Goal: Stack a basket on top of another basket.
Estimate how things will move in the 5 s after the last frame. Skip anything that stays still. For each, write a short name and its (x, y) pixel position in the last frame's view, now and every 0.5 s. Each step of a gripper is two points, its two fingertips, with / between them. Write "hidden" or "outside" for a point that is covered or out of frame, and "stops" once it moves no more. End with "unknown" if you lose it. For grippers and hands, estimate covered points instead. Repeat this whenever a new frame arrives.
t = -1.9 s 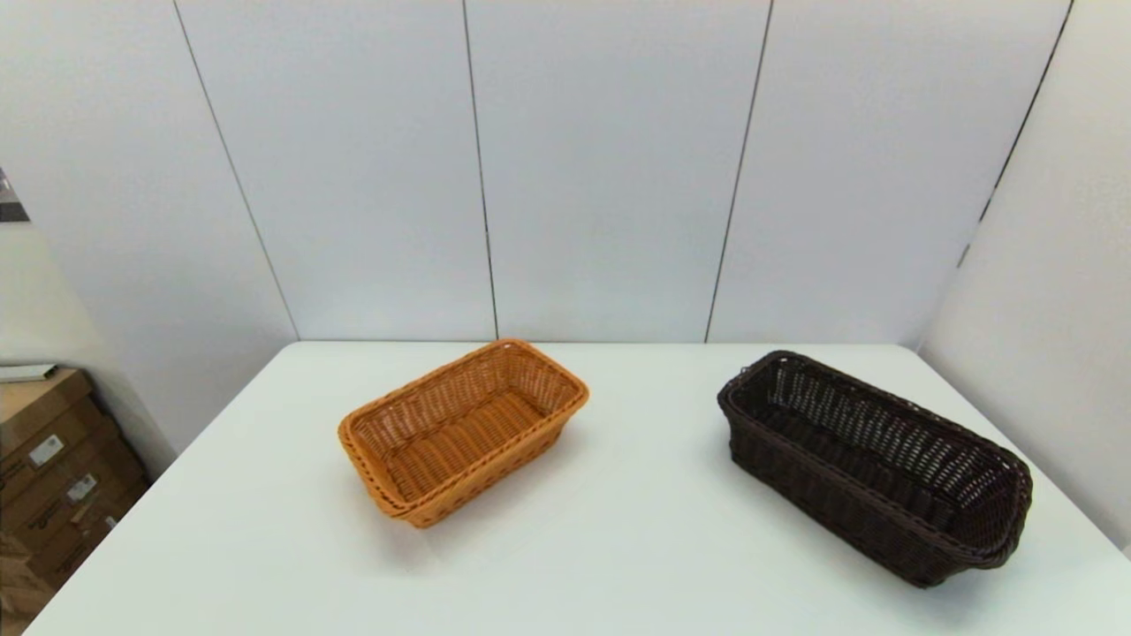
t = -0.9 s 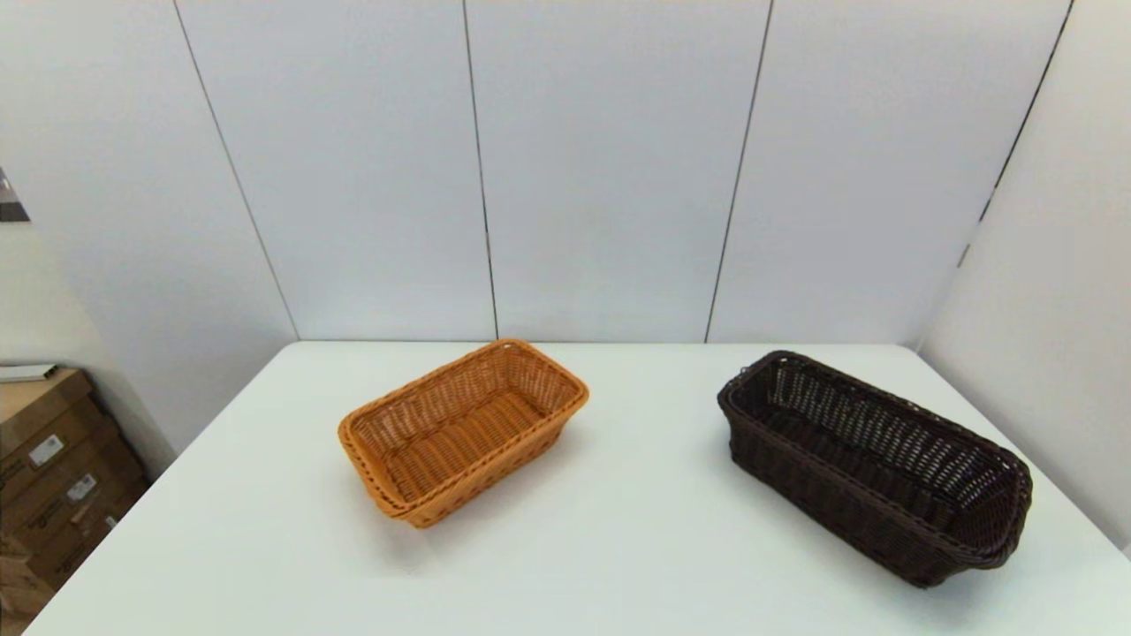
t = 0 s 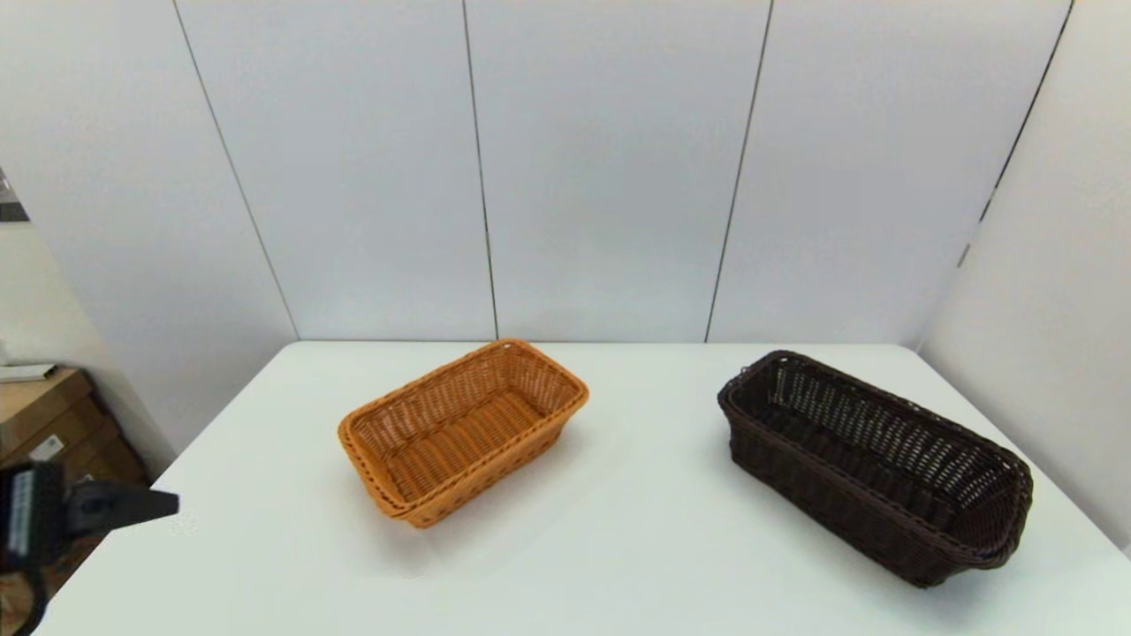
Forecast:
orange wicker basket: (465, 435) (465, 435) (465, 435) (465, 435) (465, 435) (465, 435) (466, 434) (468, 433) (493, 423) (515, 448) (555, 481)
robot's left gripper: (28, 550)/(160, 518) (226, 509)/(332, 453) (295, 500)/(383, 449) (325, 491)/(404, 445) (337, 500)/(413, 456) (337, 510)/(412, 466) (367, 498)/(387, 486) (375, 491)/(385, 484) (390, 461)/(400, 455) (407, 480)/(417, 476) (439, 497)/(449, 493)

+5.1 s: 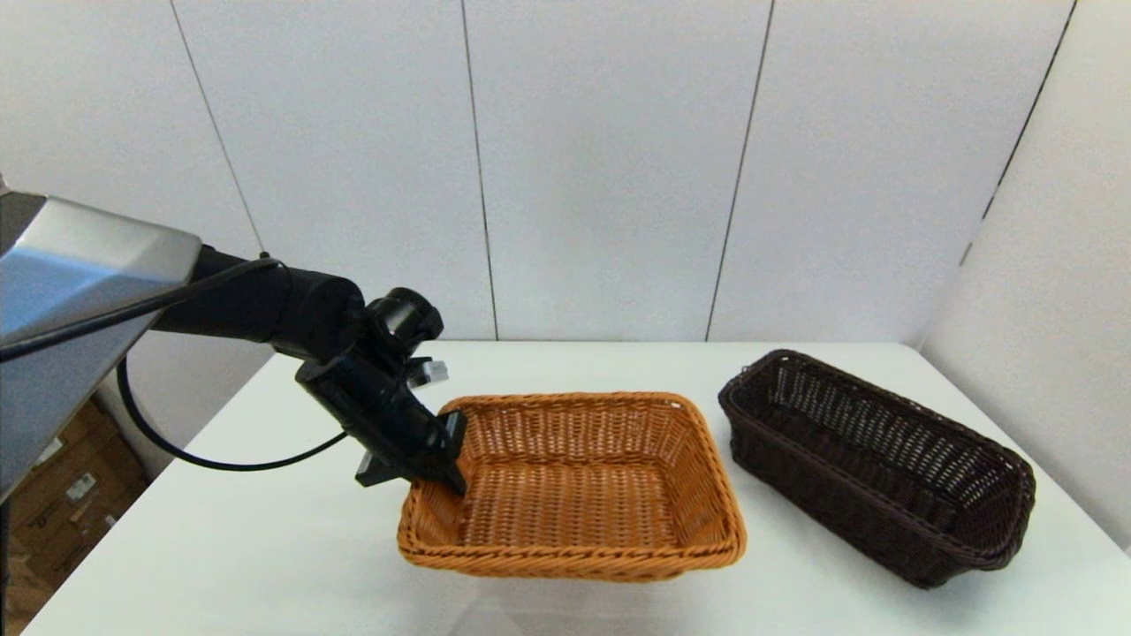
robot's left gripper: (449, 498)/(459, 495) (458, 495)/(469, 493) (463, 499)/(473, 497) (468, 498)/(478, 496) (471, 494)/(480, 492) (477, 493)/(486, 491) (477, 494)/(487, 492) (463, 498)/(501, 489) (434, 472)/(495, 455) (305, 472)/(394, 452) outside

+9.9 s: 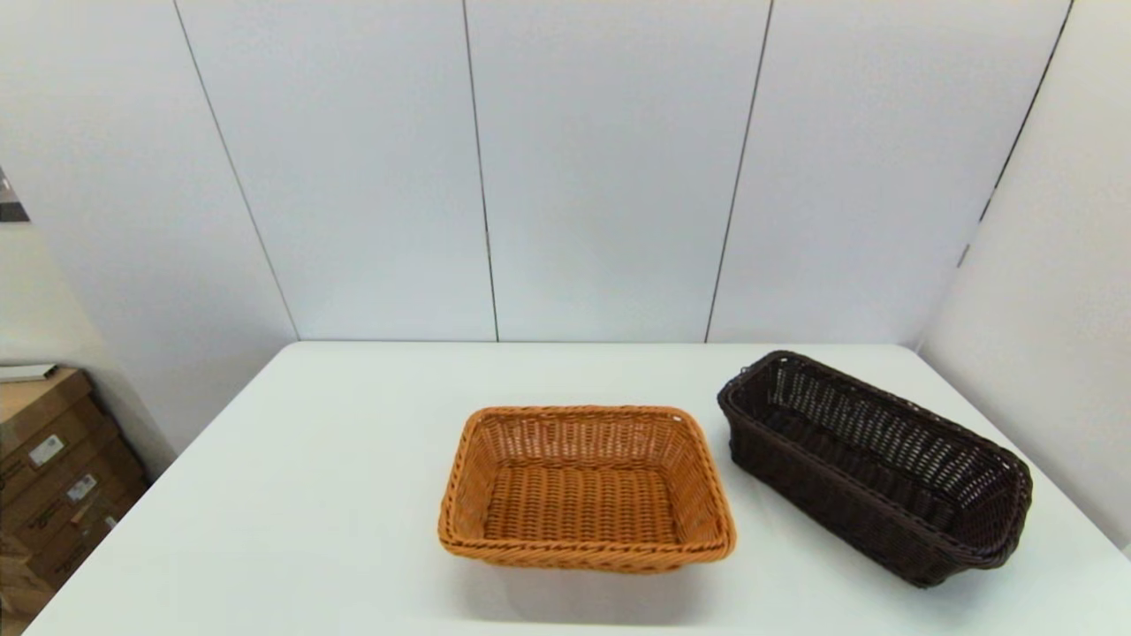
robot's right gripper: outside outside outside outside outside (1000, 474)/(1123, 531) (940, 485)/(1050, 542) (914, 501)/(1016, 557) (925, 510)/(1026, 572) (926, 515)/(1026, 577) (943, 527)/(1003, 565)

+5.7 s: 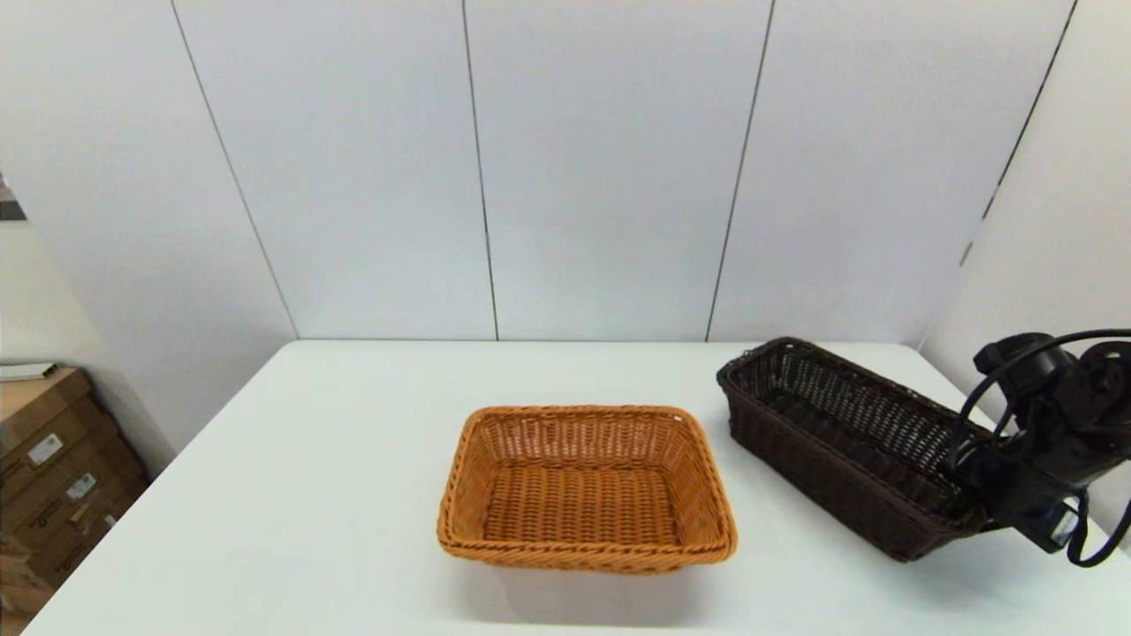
dark brown wicker basket: (864, 447) (863, 427) (862, 405) (829, 375) (744, 378) (669, 402) (635, 417) (610, 430) (586, 443) stops
robot's right gripper: (956, 517)/(969, 527) (940, 485)/(951, 496) (956, 457)/(967, 469) (922, 428)/(933, 440) (846, 417)/(856, 428) (776, 419)/(787, 426) (759, 452)/(771, 457) (717, 446)/(729, 450) (696, 438)/(707, 442) (689, 430)/(699, 434) (688, 431)/(698, 435)

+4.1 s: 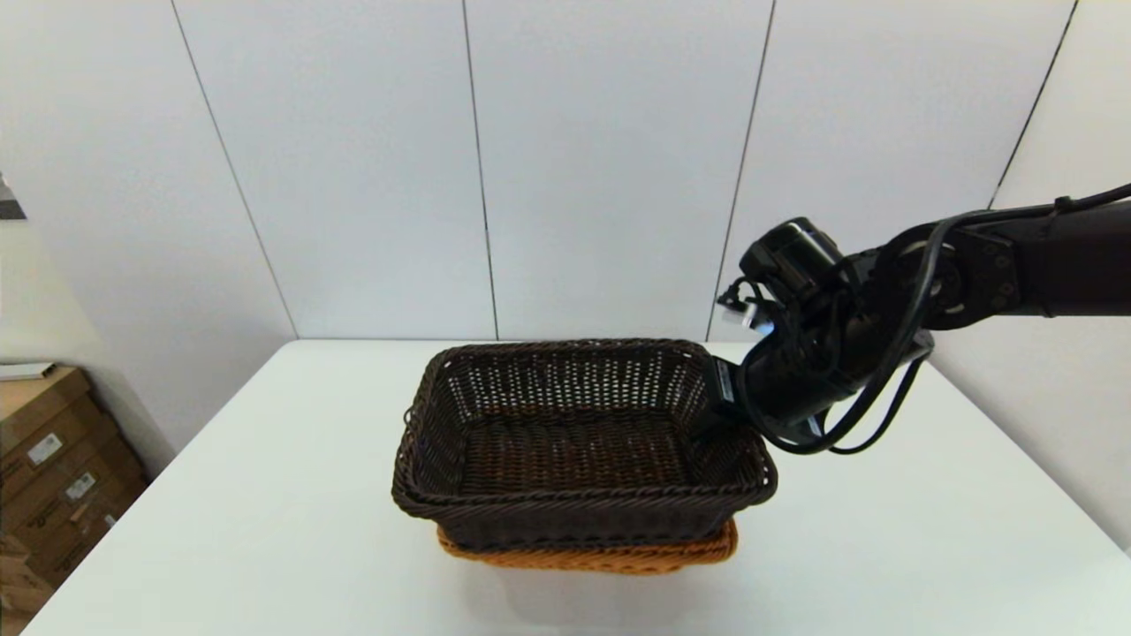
robot's right gripper: (695, 437)/(706, 441) (688, 431)/(698, 435) (688, 431)/(699, 435) (687, 430)/(697, 434) (687, 434)/(697, 438) (687, 441)/(698, 445) (684, 441)/(694, 444) (681, 439)/(702, 447) (666, 431)/(717, 450) (669, 388)/(731, 414) (735, 349)/(816, 379)

